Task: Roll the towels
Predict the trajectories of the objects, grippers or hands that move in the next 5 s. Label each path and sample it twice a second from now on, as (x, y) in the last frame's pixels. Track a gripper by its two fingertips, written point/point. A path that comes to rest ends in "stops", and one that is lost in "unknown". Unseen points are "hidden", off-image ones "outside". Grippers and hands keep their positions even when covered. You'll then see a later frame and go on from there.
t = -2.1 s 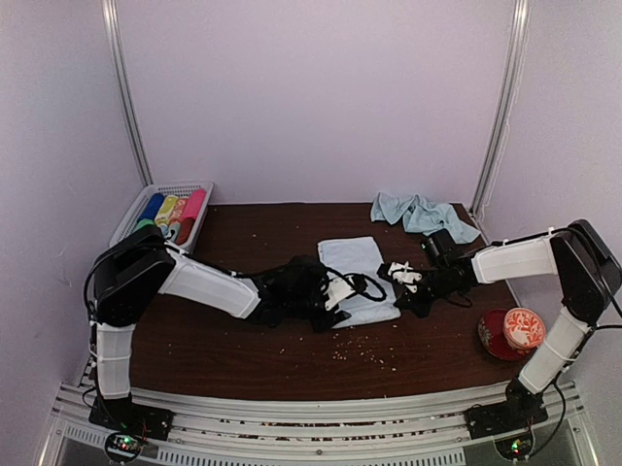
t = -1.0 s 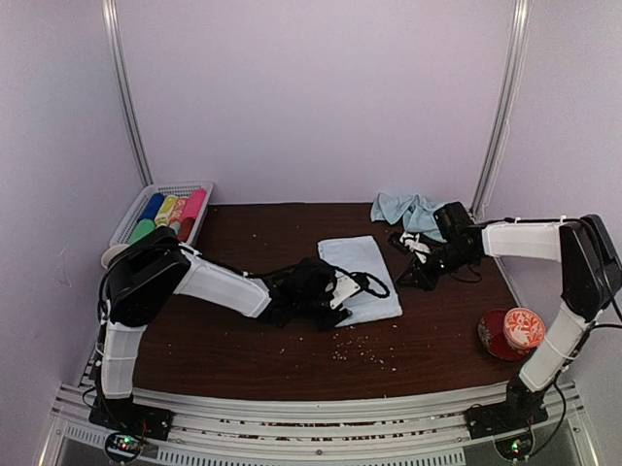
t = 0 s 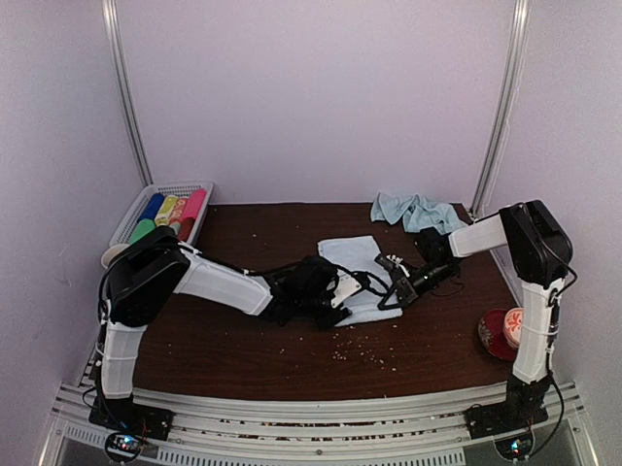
robot's left gripper: (341, 297)/(349, 313) (331, 292)/(343, 311) (311, 282)/(326, 304) (313, 270)/(330, 308) (341, 317)/(338, 342) (347, 313)/(344, 331) (347, 305)/(346, 322) (346, 316)/(346, 317) (345, 321)/(345, 322) stops
robot's right gripper: (380, 307)/(381, 307) (382, 306)/(382, 306) (383, 305)/(383, 305) (390, 283)/(392, 280) (407, 273)/(410, 260) (408, 272)/(412, 260) (412, 269)/(416, 258) (417, 287)/(421, 266) (418, 332)/(414, 295) (403, 339)/(396, 307) (397, 332)/(392, 310)

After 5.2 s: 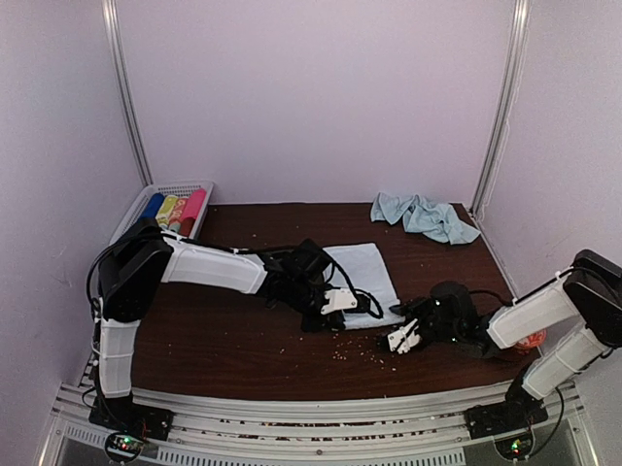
robot's left gripper: (343, 326)/(343, 327) (342, 329)/(342, 330) (331, 308)/(330, 334) (325, 300)/(328, 329) (329, 306)/(332, 331) (334, 314)/(337, 329) (330, 310)/(334, 320) (329, 312)/(334, 322) (324, 297)/(335, 316) (337, 300)/(344, 314) (339, 304)/(344, 313)
robot's right gripper: (394, 329)/(390, 309) (389, 320)/(389, 318) (386, 320)/(386, 318) (382, 326)/(382, 325) (386, 328)/(386, 326) (388, 326)/(388, 325) stops

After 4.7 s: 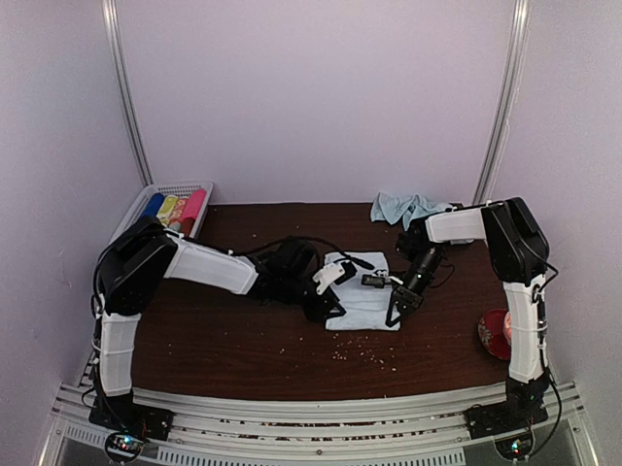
robot's left gripper: (338, 303)/(343, 313) (339, 304)/(344, 312) (339, 304)/(344, 312) (339, 304)/(344, 312) (327, 296)/(339, 318) (333, 290)/(345, 315) (337, 297)/(346, 318) (340, 297)/(349, 315) (340, 298)/(349, 315) (336, 295)/(347, 319) (340, 286)/(349, 312)
robot's right gripper: (390, 325)/(390, 324) (393, 314)/(393, 308) (390, 298)/(389, 296) (383, 308)/(383, 308) (382, 309)/(382, 308) (384, 301)/(385, 299) (389, 307)/(389, 307) (379, 313)/(379, 313) stops

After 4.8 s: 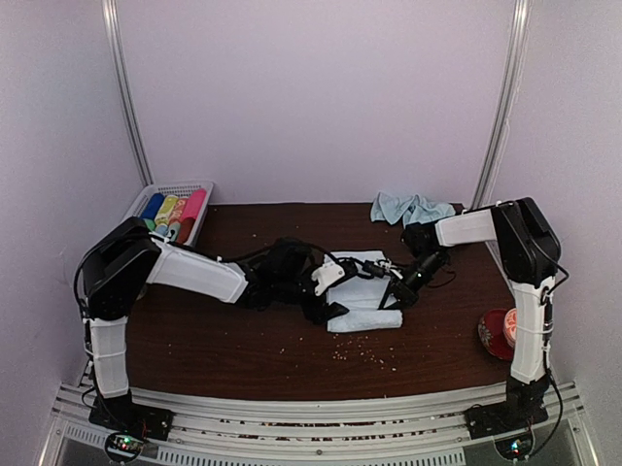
robot's left gripper: (337, 285)/(347, 312) (347, 292)/(353, 309) (348, 295)/(354, 309) (347, 297)/(353, 310) (341, 287)/(352, 309) (335, 284)/(343, 314) (343, 311)/(345, 341) (343, 315)/(343, 324) (348, 324)/(348, 325) (347, 329)/(347, 331) (350, 330)/(350, 331)
robot's right gripper: (379, 312)/(379, 312) (386, 294)/(385, 292) (389, 311)/(389, 311) (380, 309)/(380, 309) (380, 311)/(380, 311) (380, 311)/(380, 311) (380, 311)/(380, 311) (380, 311)/(380, 311) (394, 301)/(392, 293) (414, 338)/(406, 301) (391, 339)/(384, 306)

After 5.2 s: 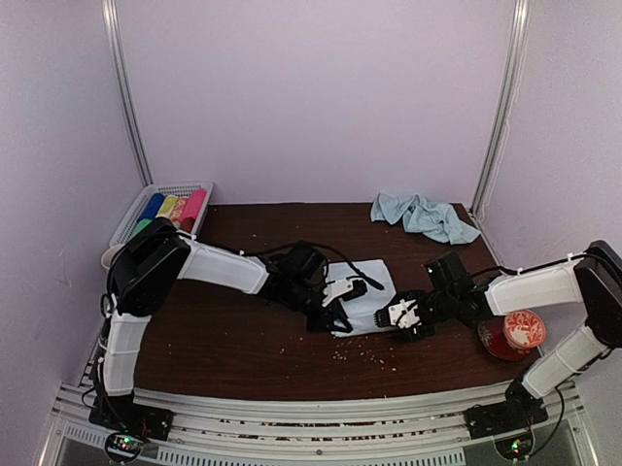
robot's left gripper: (350, 329)/(350, 330) (349, 324)/(350, 333) (329, 304)/(336, 328) (325, 309)/(329, 345) (340, 308)/(340, 340) (348, 315)/(346, 333) (347, 323)/(346, 325) (351, 322)/(351, 324) (355, 322)/(356, 324) stops
robot's right gripper: (388, 335)/(384, 310) (383, 320)/(382, 314) (383, 331)/(382, 326) (380, 326)/(379, 323) (387, 326)/(387, 324) (387, 327)/(386, 325) (388, 328)/(387, 325) (403, 317)/(400, 302) (413, 337)/(408, 307) (397, 332)/(393, 303) (393, 320)/(392, 309)

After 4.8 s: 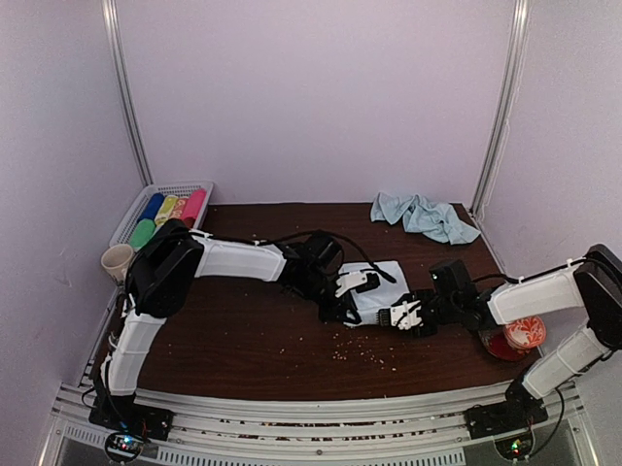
robot's left gripper: (358, 320)/(358, 322) (353, 311)/(356, 326) (330, 284)/(337, 315) (346, 292)/(349, 328) (352, 302)/(350, 330) (355, 317)/(354, 323) (360, 327)/(359, 331) (364, 323)/(364, 326) (363, 320)/(363, 323) stops
robot's right gripper: (394, 325)/(392, 306) (390, 315)/(390, 310) (390, 315)/(390, 311) (387, 311)/(387, 308) (389, 321)/(388, 319) (393, 327)/(391, 325) (405, 328)/(401, 316) (417, 331)/(412, 298) (405, 329)/(399, 300) (398, 327)/(394, 304) (395, 326)/(393, 314)

